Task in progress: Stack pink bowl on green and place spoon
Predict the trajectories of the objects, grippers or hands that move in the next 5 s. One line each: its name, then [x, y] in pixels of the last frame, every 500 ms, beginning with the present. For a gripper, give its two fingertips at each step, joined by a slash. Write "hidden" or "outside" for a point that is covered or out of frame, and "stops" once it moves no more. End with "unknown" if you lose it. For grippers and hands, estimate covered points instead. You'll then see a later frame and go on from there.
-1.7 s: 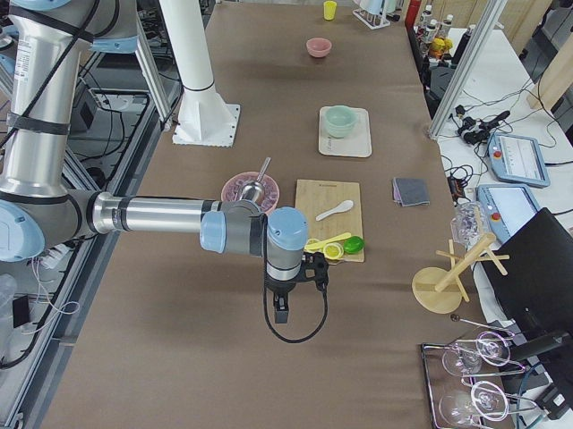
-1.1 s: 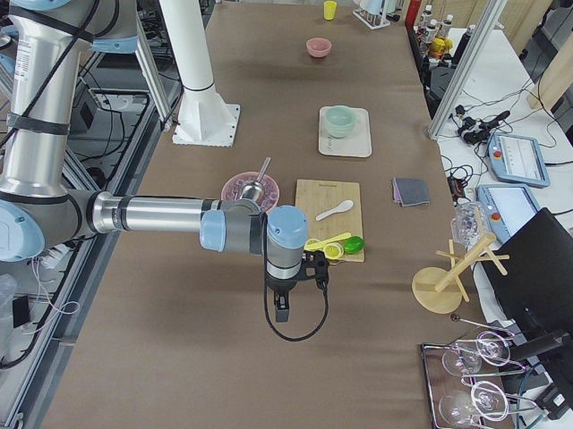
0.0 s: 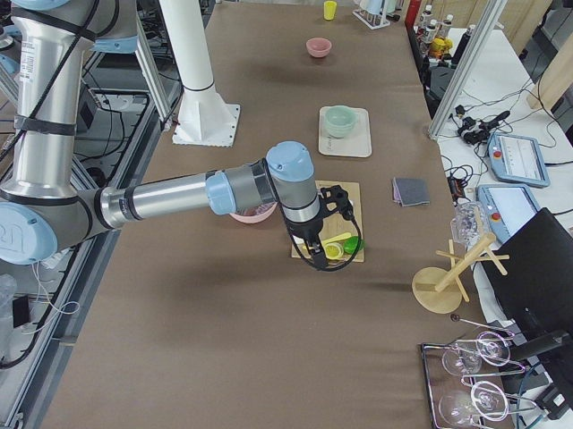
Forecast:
small pink bowl: [319, 47] [319, 47] [319, 47] [319, 47] [319, 47] [320, 48] [323, 49] [331, 50] [339, 63] [342, 85] [343, 100]
robot's left gripper: outside outside [340, 0]/[335, 9] [334, 26]/[330, 33] [330, 34]/[327, 40] [328, 39]/[325, 43] [327, 42]/[327, 42] [332, 43]/[332, 43] [343, 52]/[343, 52] [342, 80]/[342, 80] [343, 95]/[343, 96]
robot's right gripper: [311, 239]/[324, 265] [312, 237]/[325, 263] [319, 217]/[325, 242] [318, 211]/[323, 234] stops

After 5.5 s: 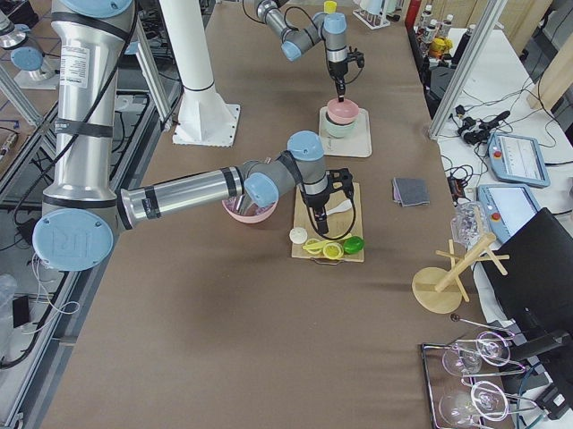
robot's left gripper: [341, 101]/[341, 101] [340, 102]/[340, 103] [340, 104]/[340, 104] [340, 105]/[340, 105] [340, 107]/[340, 107] [341, 104]/[342, 108] [342, 72]/[342, 80] [344, 17]/[339, 28] outside outside outside
robot's right gripper: [319, 209]/[324, 232] [319, 209]/[324, 232] [319, 209]/[324, 232] [319, 209]/[324, 232] [319, 209]/[324, 232] [320, 208]/[325, 231] [324, 196]/[328, 219] [329, 180]/[331, 201] [333, 178]/[335, 198] [326, 190]/[334, 208] [322, 205]/[329, 218]

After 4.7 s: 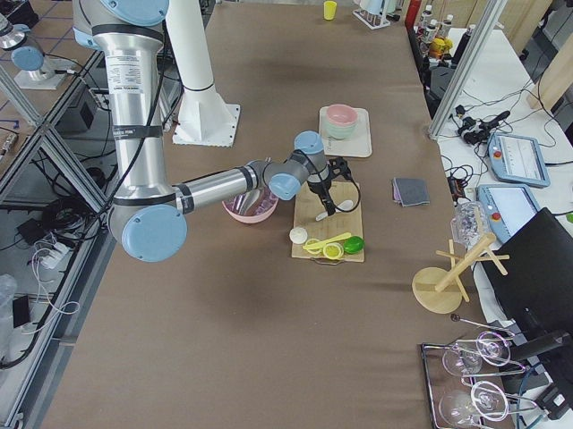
white spoon: [337, 210] [337, 210] [337, 210] [337, 210] [337, 211] [341, 196] [350, 169] [356, 145] [349, 134] [342, 123] [336, 113]
robot's right gripper: [322, 196]/[331, 214] [322, 208]/[328, 218] [323, 212]/[327, 218] [323, 213]/[327, 219] [323, 214]/[326, 219] [323, 213]/[325, 217] [330, 191]/[331, 195] [342, 146]/[343, 150] [332, 111]/[332, 114] [325, 105]/[324, 107] [323, 112]/[322, 114]

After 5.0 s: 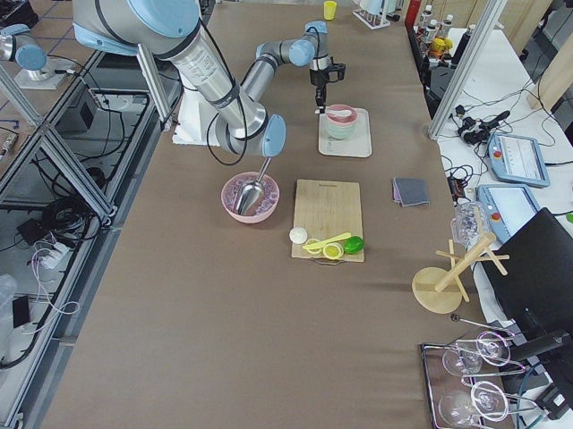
robot's right gripper: [323, 112]/[322, 114] [324, 113]/[323, 115] [328, 106]/[327, 115] [343, 114]/[347, 126] [353, 145]/[361, 161] [341, 208]/[353, 229] [300, 269]/[306, 298] [284, 281]/[287, 312] [282, 280]/[285, 311] [283, 277]/[286, 308] [284, 275]/[289, 305]

